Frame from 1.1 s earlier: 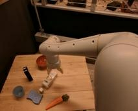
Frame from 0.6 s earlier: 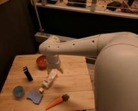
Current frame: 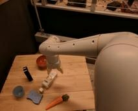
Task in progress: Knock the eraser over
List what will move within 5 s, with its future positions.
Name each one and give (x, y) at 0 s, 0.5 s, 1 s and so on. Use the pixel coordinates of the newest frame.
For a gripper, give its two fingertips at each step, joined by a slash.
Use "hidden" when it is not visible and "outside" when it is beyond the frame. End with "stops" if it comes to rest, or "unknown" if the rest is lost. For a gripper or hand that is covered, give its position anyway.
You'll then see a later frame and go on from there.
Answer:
robot's right gripper: (49, 73)/(62, 71) (48, 73)/(62, 71) (48, 73)/(62, 71) (48, 73)/(62, 71) (48, 73)/(62, 71) (45, 72)/(59, 69) (41, 71)/(54, 66) (35, 73)/(47, 66) (35, 70)/(40, 68) (35, 70)/(36, 70) (34, 72)/(35, 71)

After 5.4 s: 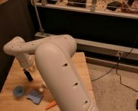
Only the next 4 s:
black whiteboard eraser: (28, 74) (27, 74) (27, 74) (28, 74) (27, 74) (26, 75) (21, 80) (19, 82) (19, 82)
robot's right gripper: (33, 72)/(34, 71) (30, 71)/(31, 71) (28, 70)/(29, 69) (28, 69)/(29, 69) (28, 69)/(29, 68) (25, 70)/(26, 70) (20, 71)/(21, 71) (14, 72)/(15, 71) (13, 73)/(18, 68)

